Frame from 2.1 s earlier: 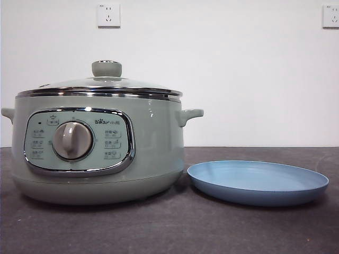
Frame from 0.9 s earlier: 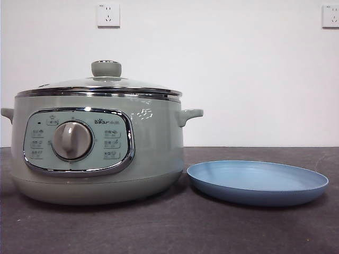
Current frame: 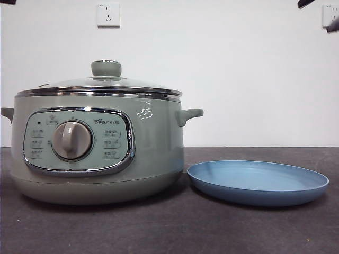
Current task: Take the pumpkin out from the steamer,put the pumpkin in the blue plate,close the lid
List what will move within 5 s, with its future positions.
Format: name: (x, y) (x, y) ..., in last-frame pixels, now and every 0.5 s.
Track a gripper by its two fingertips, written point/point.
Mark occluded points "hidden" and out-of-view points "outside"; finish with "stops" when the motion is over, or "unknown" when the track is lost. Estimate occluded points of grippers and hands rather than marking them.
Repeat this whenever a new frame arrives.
glass lid with knob: (99, 83) (99, 83) (99, 83) (99, 83) (97, 80) (90, 70) (50, 14) hidden hidden (6, 0) (8, 0)
left gripper: (15, 3)/(34, 0) (56, 25)/(79, 1) (94, 48)/(120, 33) (95, 74)/(121, 64) (94, 70)/(116, 64) (88, 54)/(109, 50) outside outside outside outside outside
right gripper: (299, 6)/(327, 30) (291, 11)/(330, 43) (291, 13)/(330, 44) (291, 13)/(330, 44) (291, 11)/(328, 42) (287, 1)/(320, 33) (214, 0)/(245, 20) (131, 22)/(174, 53) (83, 103)/(129, 112) (103, 117)/(147, 124) (181, 31)/(225, 27)

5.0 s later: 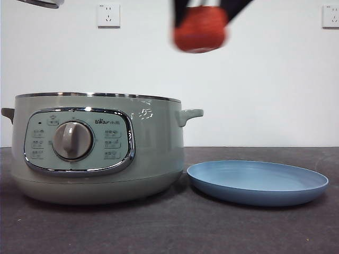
glass lid with knob: (8, 0) hidden (24, 0) (34, 2) (73, 38) (99, 76) (100, 83) stops
orange pumpkin: (200, 28) (288, 67) (257, 166) stops
left gripper: outside outside outside outside outside (98, 62)/(120, 58) (97, 72)/(121, 67) (97, 72)/(126, 65) (80, 45)/(107, 37) (41, 10)/(57, 5) (7, 2)/(22, 0)
right gripper: (177, 29)/(221, 25) (261, 76)/(308, 63) (231, 171)/(277, 164) (229, 164)/(278, 159) (264, 54)/(302, 64) (317, 4)/(338, 24) (320, 2)/(338, 25) (322, 4)/(338, 26) (311, 9)/(334, 23) (309, 20)/(332, 28) (333, 32)/(338, 44)

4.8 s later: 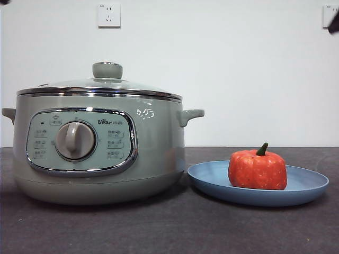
right gripper: (330, 32)/(338, 42) (337, 32)/(338, 46) (338, 32)/(338, 47) (338, 32)/(338, 47) (338, 32)/(338, 47) (338, 32)/(338, 47) (338, 32)/(338, 47) (338, 32)/(338, 47) outside outside outside

